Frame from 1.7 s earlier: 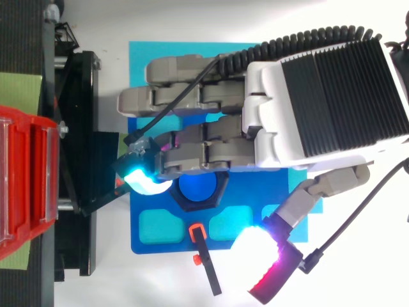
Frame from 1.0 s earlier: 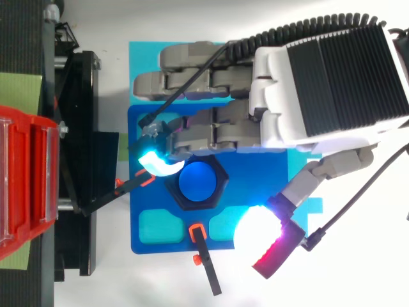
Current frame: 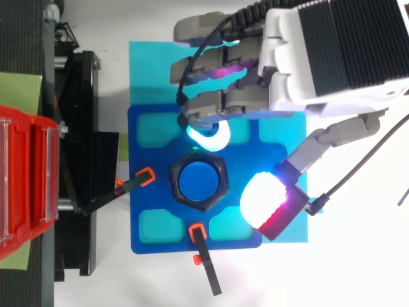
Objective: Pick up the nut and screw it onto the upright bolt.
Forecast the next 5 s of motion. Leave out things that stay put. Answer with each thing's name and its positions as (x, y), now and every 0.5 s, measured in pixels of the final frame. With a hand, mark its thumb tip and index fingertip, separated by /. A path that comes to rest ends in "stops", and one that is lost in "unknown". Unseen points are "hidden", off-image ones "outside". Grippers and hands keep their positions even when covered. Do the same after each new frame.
five-fingered robot hand: (254, 216)/(208, 142) (252, 233)/(181, 144) (249, 249)/(160, 151) (244, 263)/(150, 166) (242, 266)/(150, 173) (242, 262)/(156, 174) (246, 246)/(171, 165) (256, 209)/(204, 139) (263, 185)/(217, 122) (254, 226)/(161, 143) (244, 247)/(154, 164)

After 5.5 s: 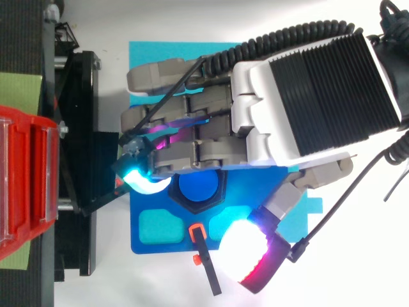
five-fingered robot hand: (234, 267)/(146, 185) (231, 256)/(150, 176) (234, 255)/(159, 176) (241, 237)/(173, 159) (249, 218)/(187, 142) (257, 213)/(187, 135) (265, 252)/(155, 174) (255, 263)/(151, 195) (240, 245)/(145, 182) (236, 235)/(149, 171) (240, 222)/(164, 158)

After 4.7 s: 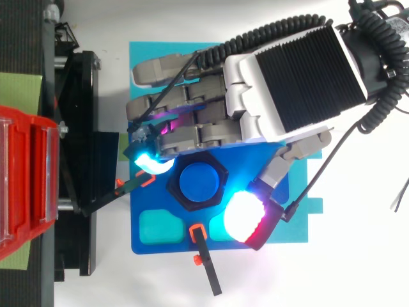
five-fingered robot hand: (238, 230)/(155, 166) (241, 217)/(171, 152) (247, 207)/(192, 143) (248, 209)/(183, 139) (227, 240)/(158, 167) (206, 272)/(133, 194) (210, 254)/(144, 180) (217, 235)/(158, 164) (222, 220)/(169, 154) (224, 215)/(162, 147) (226, 215)/(144, 141)

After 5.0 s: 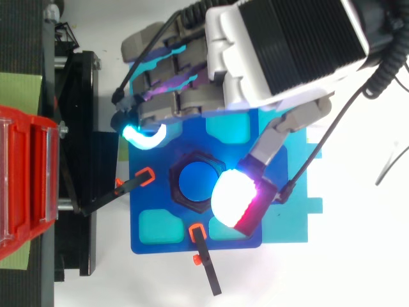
five-fingered robot hand: (226, 215)/(144, 141) (210, 254)/(132, 177) (213, 259)/(141, 182) (235, 249)/(157, 179) (237, 240)/(162, 171) (243, 210)/(185, 146) (248, 214)/(172, 148) (253, 218)/(158, 150) (258, 221)/(144, 152) (252, 240)/(146, 174) (251, 243)/(151, 179)

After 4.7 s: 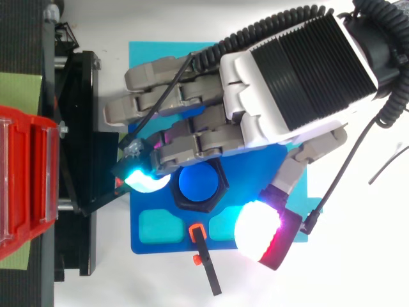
five-fingered robot hand: (250, 248)/(147, 184) (251, 239)/(154, 176) (252, 230)/(160, 168) (254, 221)/(167, 161) (260, 212)/(167, 150) (267, 203)/(167, 139) (270, 200)/(161, 134) (255, 229)/(145, 164) (252, 234)/(153, 175) (255, 223)/(168, 165) (259, 210)/(183, 151)

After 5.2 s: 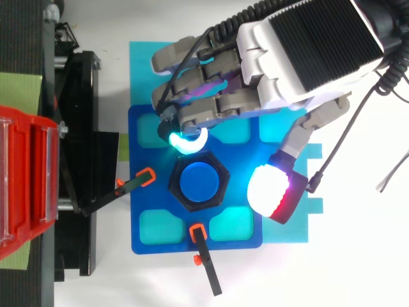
five-fingered robot hand: (261, 205)/(189, 146) (253, 219)/(172, 159) (244, 234)/(156, 173) (238, 243)/(146, 182) (242, 226)/(161, 168) (248, 209)/(174, 151) (251, 201)/(181, 142) (252, 196)/(178, 138) (242, 175)/(176, 116) (225, 144)/(177, 87) (238, 152)/(189, 83)

